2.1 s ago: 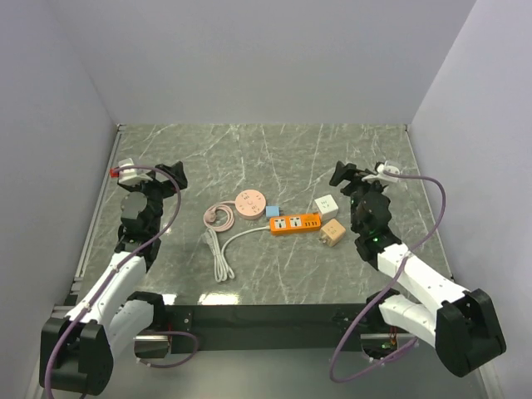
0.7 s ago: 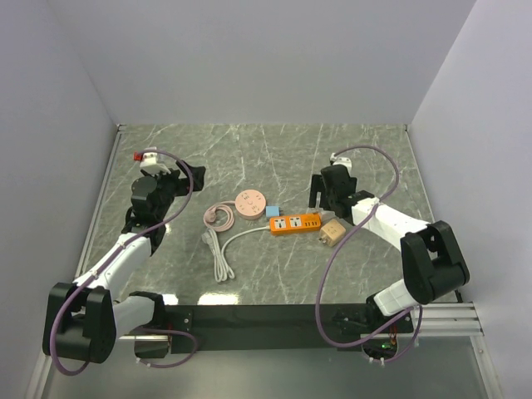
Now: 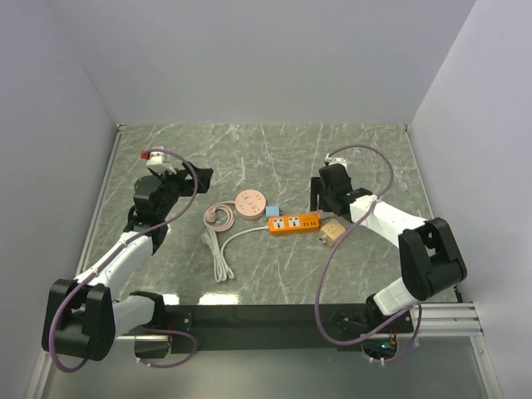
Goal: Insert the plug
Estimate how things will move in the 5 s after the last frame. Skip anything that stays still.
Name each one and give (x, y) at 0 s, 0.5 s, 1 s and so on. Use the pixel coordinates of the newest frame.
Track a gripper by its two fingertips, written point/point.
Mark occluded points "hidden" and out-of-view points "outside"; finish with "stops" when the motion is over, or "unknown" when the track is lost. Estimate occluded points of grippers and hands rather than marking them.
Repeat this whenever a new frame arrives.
white cube plug adapter: (325, 208) hidden (268, 193) (270, 195) (271, 193) (273, 193) (273, 191) (267, 187) (254, 183) (254, 184) (258, 187)
robot's left gripper: (188, 171)/(211, 170) (217, 172)/(237, 177) (242, 175)/(254, 184) (256, 185)/(265, 192) (264, 193)/(270, 199) (267, 194)/(271, 198) (264, 188)/(270, 193) (256, 180)/(264, 185) (248, 179)/(258, 189) (250, 180)/(260, 192) (254, 183)/(264, 196)
robot's right gripper: (314, 203)/(335, 203) (282, 192)/(302, 184) (260, 204)/(275, 187) (261, 203)/(277, 185) (262, 203)/(278, 185) (265, 203)/(281, 185) (263, 205)/(283, 185) (269, 197)/(291, 178) (275, 166)/(289, 164) (269, 173)/(275, 180) (262, 179)/(266, 186)

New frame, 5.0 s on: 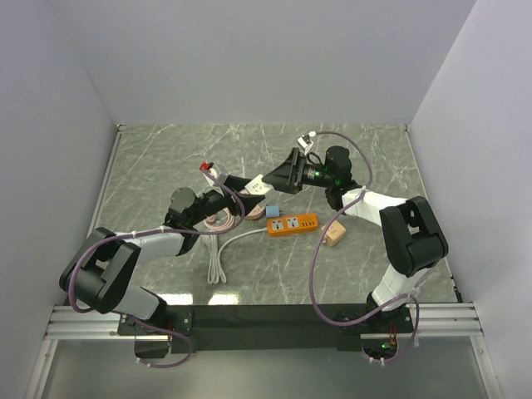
white cube plug adapter: (258, 187) (259, 187) (257, 189) (258, 196) (264, 201) (268, 204) (267, 203) (267, 202) (269, 198) (267, 200) (260, 204)
robot's left gripper: (254, 183)/(264, 196) (256, 181)/(266, 195) (255, 181)/(265, 195) (255, 183)/(265, 197) (258, 198)/(268, 208) (261, 196)/(271, 206) (259, 196)/(272, 208) (257, 201)/(272, 213) (263, 193)/(277, 206) (263, 199)/(274, 210) (258, 198)/(268, 211)
robot's right gripper: (262, 179)/(266, 186) (257, 187)/(263, 191) (254, 189)/(260, 193) (258, 186)/(260, 189) (262, 188)/(267, 190) (263, 184)/(270, 185) (268, 180)/(276, 182) (268, 181)/(276, 183) (268, 182)/(276, 183) (277, 177)/(286, 177) (275, 185)/(284, 186)

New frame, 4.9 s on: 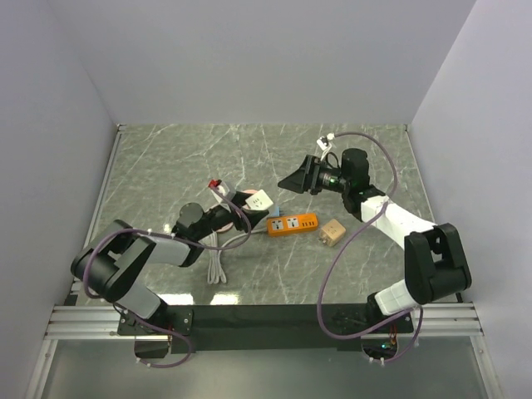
white cube plug adapter: (259, 203) (260, 206) (260, 205) (260, 199) (268, 172) (272, 176) (258, 193) (261, 202) (259, 202) stops
robot's left gripper: (258, 197)/(268, 211) (260, 200)/(269, 214) (260, 198)/(269, 213) (259, 193)/(270, 207) (249, 188)/(266, 208) (229, 184)/(249, 197) (233, 189)/(243, 191) (234, 197)/(242, 197) stops
robot's right gripper: (278, 183)/(288, 184) (264, 195)/(271, 197) (259, 198)/(264, 198) (258, 192)/(263, 192) (266, 162)/(273, 160) (272, 165)/(284, 163) (253, 182)/(267, 175) (252, 192)/(267, 184) (250, 193)/(265, 184) stops

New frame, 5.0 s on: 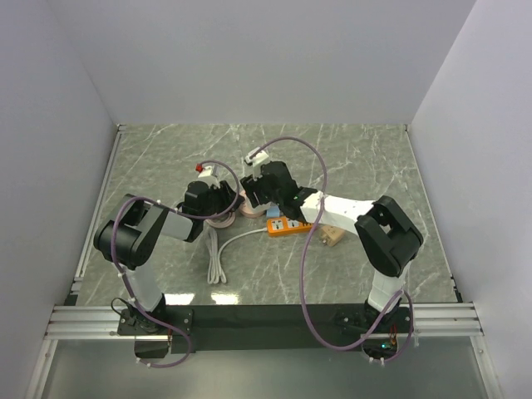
round pink power socket: (254, 203) (254, 203) (255, 204) (255, 204) (254, 205) (254, 205) (253, 206) hidden hidden hidden (239, 203)
robot's left gripper: (237, 199)/(244, 198) (237, 201)/(244, 200) (238, 201)/(244, 201) (237, 201)/(244, 200) (236, 199)/(242, 199) (237, 198)/(242, 198) (238, 198)/(243, 198) (238, 199)/(243, 198) (235, 199)/(243, 198) (212, 180)/(229, 178) (202, 184)/(221, 181)
robot's right gripper: (247, 193)/(263, 183) (249, 194)/(264, 184) (250, 196)/(266, 187) (248, 198)/(264, 189) (245, 198)/(262, 189) (246, 199)/(264, 192) (246, 202)/(264, 197) (244, 208)/(262, 204) (243, 207)/(261, 204) (234, 196)/(252, 193) (231, 199)/(248, 193)

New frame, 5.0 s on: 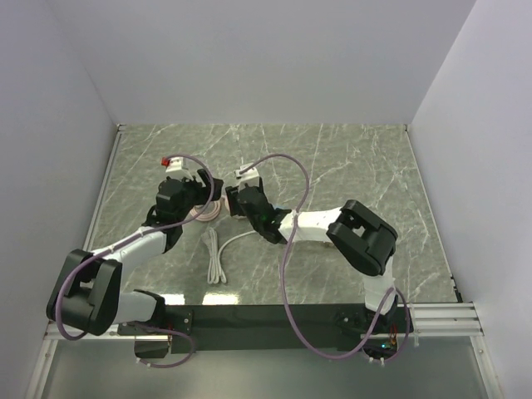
beige cube plug adapter: hidden hidden hidden (332, 233) (332, 233) hidden hidden (285, 180) (269, 178) (268, 180) (268, 183)
robot's left gripper: (201, 184)/(221, 181) (197, 183)/(219, 180) (204, 181)/(226, 181) (244, 190)/(263, 197) (245, 190)/(263, 197) (251, 193)/(269, 204) (265, 201)/(279, 217) (272, 193)/(287, 206) (266, 183)/(284, 192) (271, 186)/(278, 189) (271, 193)/(280, 196)
robot's right gripper: (231, 200)/(248, 194) (235, 214)/(258, 203) (259, 202)/(286, 194) (316, 216)/(344, 221) (326, 225)/(352, 236) (328, 228)/(345, 235) (308, 194)/(325, 201) (279, 175)/(294, 181) (262, 178)/(275, 183) (261, 177)/(274, 180) (263, 184)/(277, 187)

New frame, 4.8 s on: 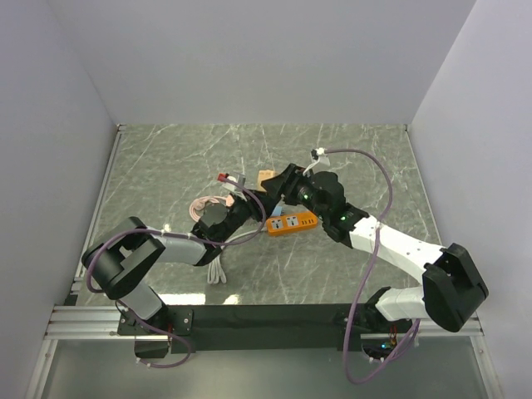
beige cube plug adapter: (267, 180) (271, 186) (274, 191) (277, 211) (276, 223) (277, 225) (281, 211) (291, 193) (299, 202) hidden hidden
robot's left gripper: (271, 191)/(280, 195) (272, 197)/(279, 202) (271, 203)/(272, 204) (270, 223)/(270, 224) (267, 233)/(267, 234) (267, 234)/(267, 235) (263, 215)/(267, 237) (251, 204)/(262, 221) (254, 209)/(266, 222) (261, 210)/(273, 221) (259, 207)/(272, 217)
robot's right gripper: (263, 182)/(276, 186) (270, 187)/(292, 188) (288, 187)/(311, 183) (282, 218)/(294, 196) (278, 233)/(283, 208) (271, 238)/(273, 220) (274, 219)/(282, 205) (284, 197)/(298, 189) (292, 207)/(308, 203) (289, 214)/(306, 211) (288, 214)/(304, 210)

